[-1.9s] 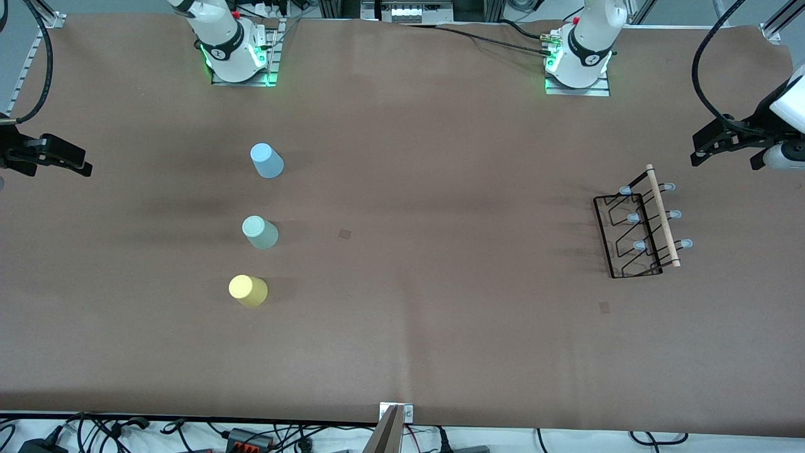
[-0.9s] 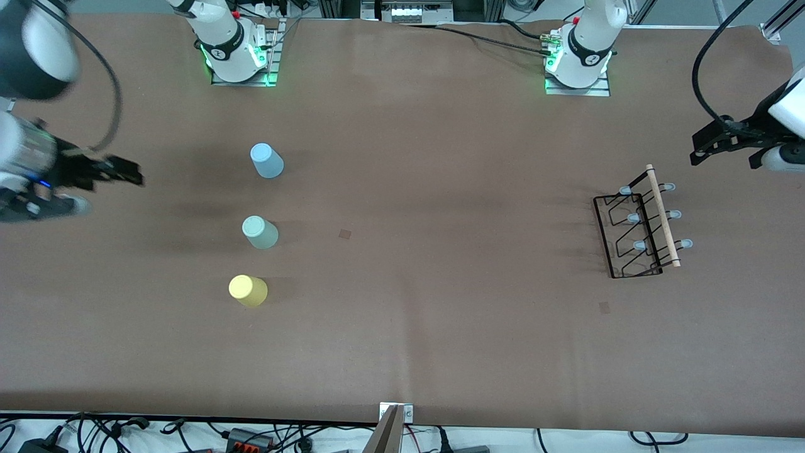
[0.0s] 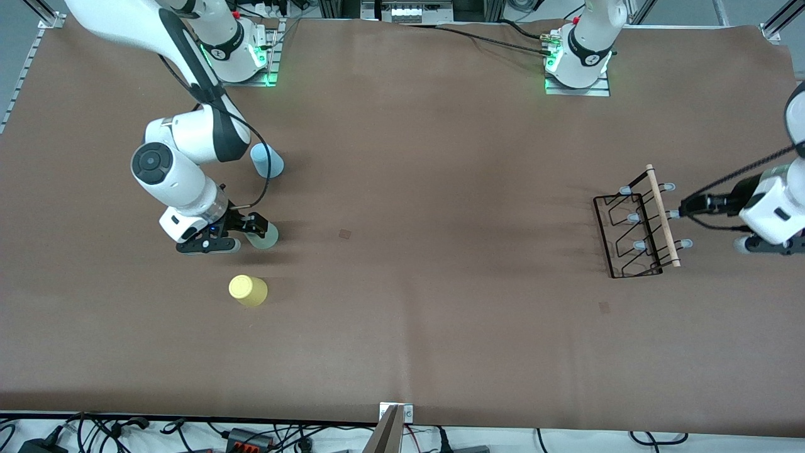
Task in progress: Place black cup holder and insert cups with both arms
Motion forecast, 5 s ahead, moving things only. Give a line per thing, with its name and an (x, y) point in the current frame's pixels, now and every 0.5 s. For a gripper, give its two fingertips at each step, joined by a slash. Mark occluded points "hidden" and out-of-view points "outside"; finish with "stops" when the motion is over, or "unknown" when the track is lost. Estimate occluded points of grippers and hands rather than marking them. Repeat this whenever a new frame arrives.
black wire cup holder with wooden handle: (639, 226) (639, 226) (639, 226) (639, 226) (638, 226) (639, 231) (596, 226) (503, 212) (435, 203) (428, 204) (421, 205)
pale green cup: (260, 232) (260, 232) (261, 233) (263, 234) (261, 234) (258, 233) (256, 233) (250, 234) (245, 233) stops
robot's left gripper: (681, 211)/(726, 211) (663, 233)/(702, 233) (648, 221)/(681, 220) (652, 218)/(672, 217) (654, 213)/(661, 213) (663, 215)/(669, 215) (605, 203)/(613, 205) (502, 184)/(509, 186) (437, 180)/(444, 181) (421, 182)/(428, 183) (412, 183)/(418, 184)
robot's right gripper: (227, 237)/(261, 235) (241, 232)/(274, 231) (243, 229)/(276, 228) (248, 230)/(271, 230) (246, 231)/(269, 230) (243, 228)/(267, 227) (241, 229)/(264, 228) (230, 229)/(254, 229) stops

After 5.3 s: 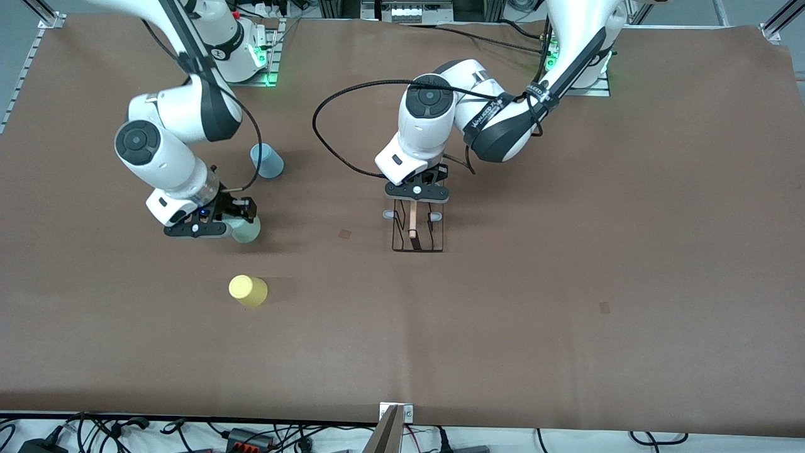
pale green cup: (243, 226) (249, 198) (260, 194) (326, 174) (379, 164) (385, 170) stops
robot's left gripper: (410, 183)/(417, 184) (405, 185)/(412, 185) (408, 183)/(435, 183) (480, 175)/(523, 179) (557, 196)/(604, 204) (595, 203)/(644, 211) (610, 206)/(658, 216) (642, 209)/(691, 212) (646, 180)/(696, 181) (654, 180)/(704, 179) (656, 182)/(707, 183)
robot's right gripper: (225, 221)/(249, 220) (230, 191)/(257, 191) (236, 187)/(263, 188) (315, 160)/(341, 165) (373, 155)/(398, 161) (372, 161)/(397, 166) (372, 163)/(397, 169) (348, 172)/(384, 181) (213, 245)/(252, 244) (210, 286)/(246, 281) (219, 291)/(254, 286)

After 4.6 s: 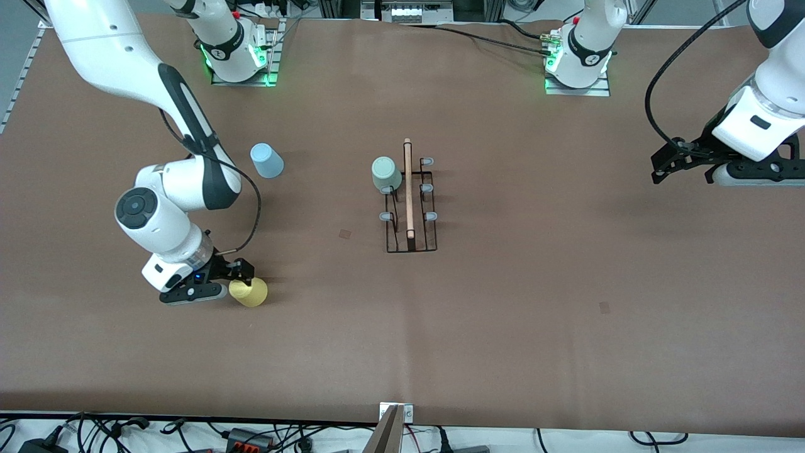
yellow cup: (248, 291) (248, 292) (248, 293) (271, 276) (322, 244) (365, 228) (381, 223) (385, 221) stops
robot's right gripper: (212, 289)/(248, 284) (220, 292)/(255, 287) (227, 294)/(254, 289) (237, 287)/(262, 283) (317, 230)/(345, 231) (358, 220)/(386, 221) (369, 219)/(396, 219) (349, 224)/(387, 226) (203, 217)/(246, 226) (46, 182)/(92, 193) (26, 168)/(76, 173)

